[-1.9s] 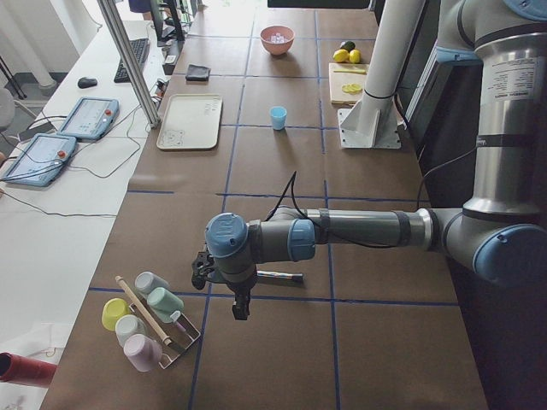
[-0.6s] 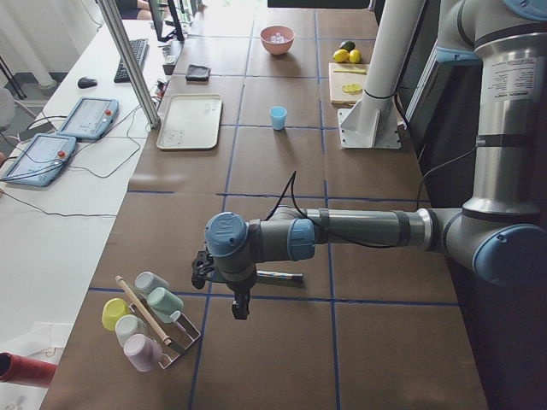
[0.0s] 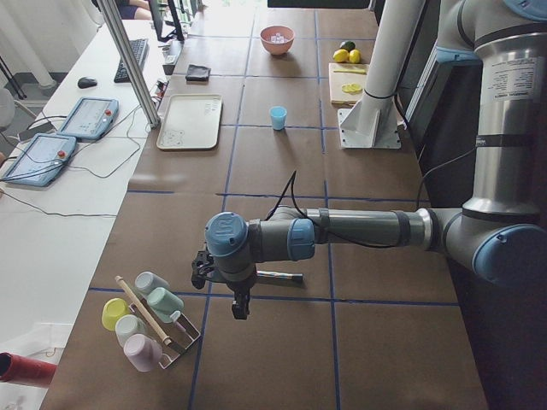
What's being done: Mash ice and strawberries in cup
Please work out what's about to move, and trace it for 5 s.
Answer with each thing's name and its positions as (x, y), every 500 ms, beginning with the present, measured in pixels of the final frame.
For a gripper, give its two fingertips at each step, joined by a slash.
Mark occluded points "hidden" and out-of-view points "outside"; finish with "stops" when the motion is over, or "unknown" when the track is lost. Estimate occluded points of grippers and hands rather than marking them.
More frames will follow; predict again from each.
robot's right gripper: (270, 0)/outside (275, 9)/(276, 2) (278, 26)/(280, 19) (281, 33)/(282, 25) (283, 38)/(283, 31) (283, 41)/(283, 35) (282, 42)/(282, 36) (282, 42)/(283, 37) (283, 41)/(283, 39) (282, 34)/(283, 32) (273, 31)/(273, 29)

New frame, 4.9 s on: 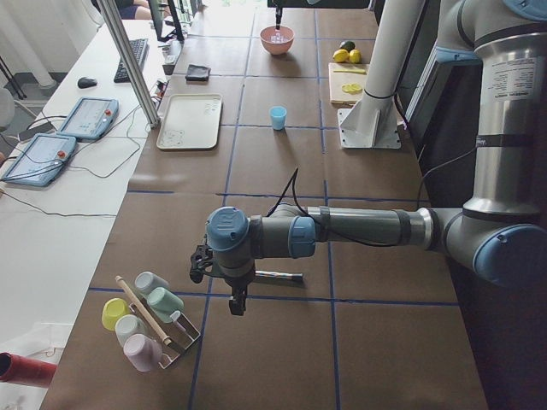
clear ice cube: (278, 32) (269, 44) (271, 66) (276, 90) (279, 110) (279, 110) (279, 110) hidden hidden hidden hidden
robot's right gripper: (278, 30)/(278, 28) (268, 43)/(268, 41) (277, 82)/(278, 79) (281, 108)/(282, 105) (280, 111)/(280, 107) (279, 111)/(279, 107) (278, 111)/(279, 106) (278, 112)/(279, 104) (276, 111)/(278, 98) (264, 80)/(267, 69) (258, 38)/(260, 29)

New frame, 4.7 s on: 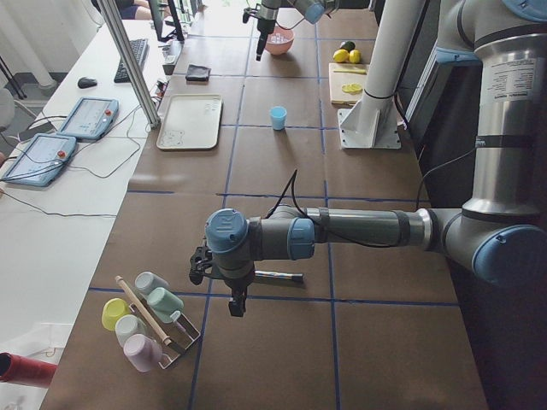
robot's right gripper: (258, 61)/(262, 51) (261, 28)/(262, 19) (268, 26)/(268, 19) (269, 31)/(270, 24) (270, 34)/(271, 29) (272, 38)/(272, 34) (273, 39)/(273, 34) (273, 40)/(273, 35) stops

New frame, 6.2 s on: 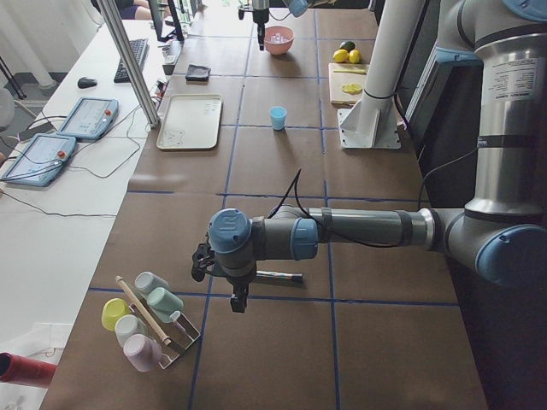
clear ice cube: (262, 50) (267, 78) (272, 107) (274, 112) (275, 112) hidden hidden hidden hidden hidden hidden
robot's right gripper: (262, 51)/(263, 49) (269, 85)/(269, 83) (272, 111)/(273, 109) (274, 114)/(274, 111) (275, 112)/(276, 109) (275, 114)/(277, 104) (273, 112)/(277, 100) (264, 73)/(267, 63) (266, 33)/(266, 24) (277, 27)/(277, 18) (278, 32)/(279, 23)

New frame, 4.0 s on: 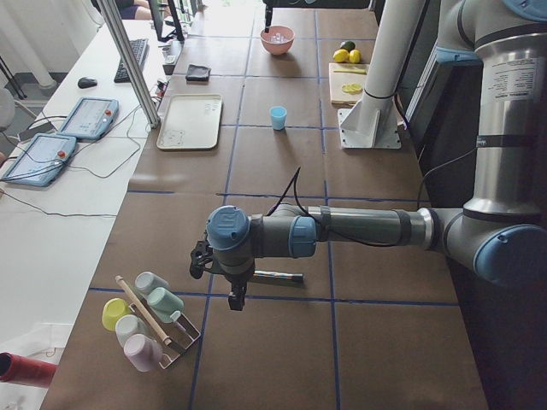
clear ice cube: (278, 38) (278, 38) (278, 38) (278, 38) (278, 38) (278, 38) (276, 40) (271, 44) (266, 47) (266, 64) (271, 99)
robot's right gripper: (267, 33)/(267, 24) (277, 27)/(278, 18) (278, 32)/(279, 23) (278, 37)/(279, 27) (279, 39)/(280, 29) (279, 40)/(280, 32) (279, 39)/(279, 35) (276, 29)/(276, 26) (266, 32)/(266, 29) (265, 66)/(266, 63) (271, 100)/(271, 96)

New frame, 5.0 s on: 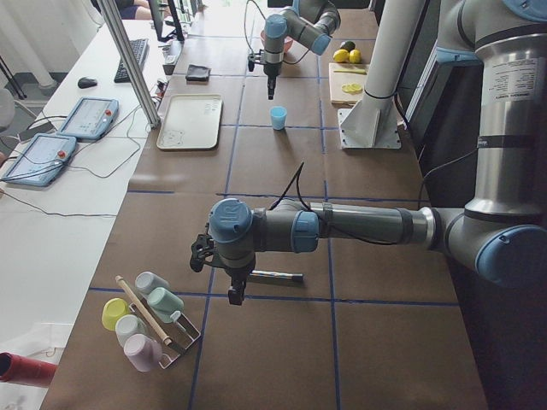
robot's left gripper: (241, 298)/(247, 267) (241, 299)/(248, 267) (241, 299)/(248, 267) (241, 300)/(248, 268) (235, 293)/(243, 262) (232, 257)/(241, 230) (251, 228)/(254, 204) (266, 224)/(266, 202) (278, 227)/(277, 207) (280, 229)/(279, 211) (280, 230)/(279, 214)
robot's right gripper: (271, 99)/(271, 96) (276, 107)/(276, 104) (276, 109)/(277, 105) (276, 111)/(277, 101) (273, 107)/(273, 95) (260, 87)/(260, 75) (254, 54)/(253, 44) (253, 29)/(251, 19) (256, 15)/(254, 7) (259, 12)/(256, 5) (259, 12)/(257, 4)

